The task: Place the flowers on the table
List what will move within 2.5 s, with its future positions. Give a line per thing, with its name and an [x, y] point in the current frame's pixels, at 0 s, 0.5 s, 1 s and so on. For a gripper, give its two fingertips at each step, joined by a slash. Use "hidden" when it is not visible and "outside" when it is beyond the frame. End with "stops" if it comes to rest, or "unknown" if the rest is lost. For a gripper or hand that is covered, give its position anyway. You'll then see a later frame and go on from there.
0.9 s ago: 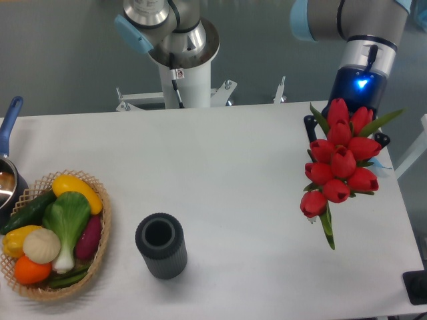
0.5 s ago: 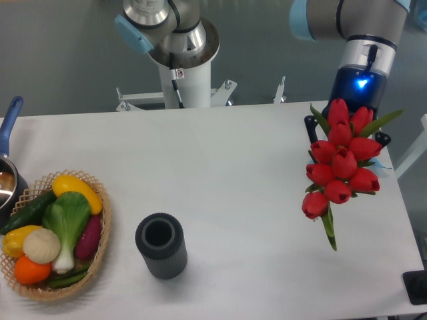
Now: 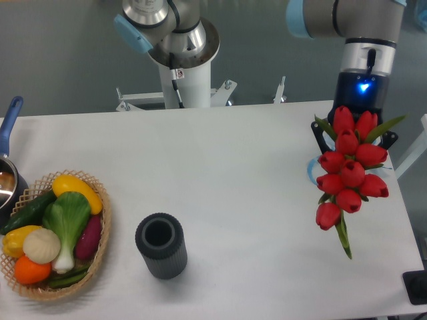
red tulip bouquet: [350, 169] [309, 195] [275, 218] [264, 229] [261, 232] [247, 206]
gripper: [352, 184]/[336, 182] [331, 199]/[317, 198] [289, 213]/[279, 208] [278, 222]/[270, 216] [289, 233]/[260, 213] [308, 210]/[275, 190]

